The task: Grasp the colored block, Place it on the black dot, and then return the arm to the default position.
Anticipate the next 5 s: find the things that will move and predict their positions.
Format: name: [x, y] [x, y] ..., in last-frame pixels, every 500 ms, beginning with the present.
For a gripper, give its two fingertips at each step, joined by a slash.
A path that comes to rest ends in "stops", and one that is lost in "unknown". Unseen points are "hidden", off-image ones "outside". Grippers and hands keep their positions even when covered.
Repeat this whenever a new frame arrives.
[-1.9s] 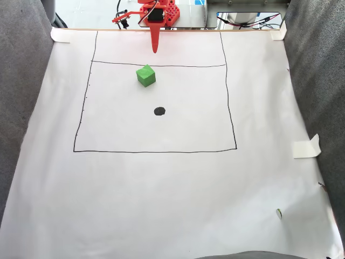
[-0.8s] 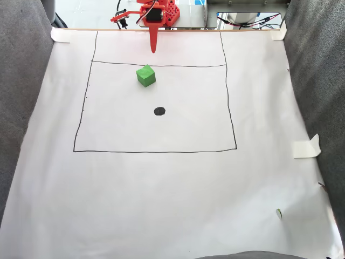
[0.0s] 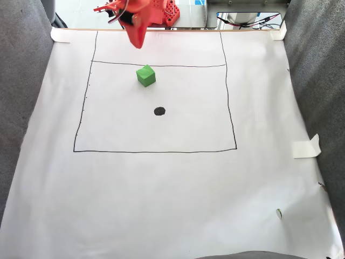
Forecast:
gripper: [139, 49]/[138, 49] [140, 55]/[140, 55] [149, 61]/[149, 61] [149, 60]/[147, 62] [146, 60]/[137, 66] [147, 58]/[132, 70] [153, 58]/[138, 71] [153, 64]/[139, 75] [153, 65]/[143, 73] [151, 65]/[146, 69] [145, 69]/[141, 73]

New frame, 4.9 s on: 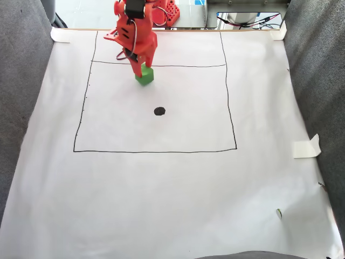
green cube: [144, 74] [146, 73] [152, 74] [158, 74] [159, 93] [159, 102] [158, 104] [156, 107] [159, 107] stops
gripper: [147, 68]/[143, 71] [148, 72]/[146, 76] [155, 74]/[154, 79] [159, 74]/[157, 79] [160, 93]/[158, 98] [160, 100]/[158, 105] [158, 102]/[156, 107] [157, 105]/[154, 110] [160, 105]/[157, 110] [160, 105]/[158, 110] [160, 102]/[156, 112]

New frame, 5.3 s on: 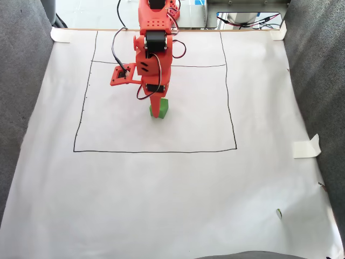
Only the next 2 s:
gripper: [160, 100]/[154, 116] [156, 77]/[147, 98] [150, 50]/[143, 62] [153, 39]/[145, 38] [153, 40]/[147, 37]

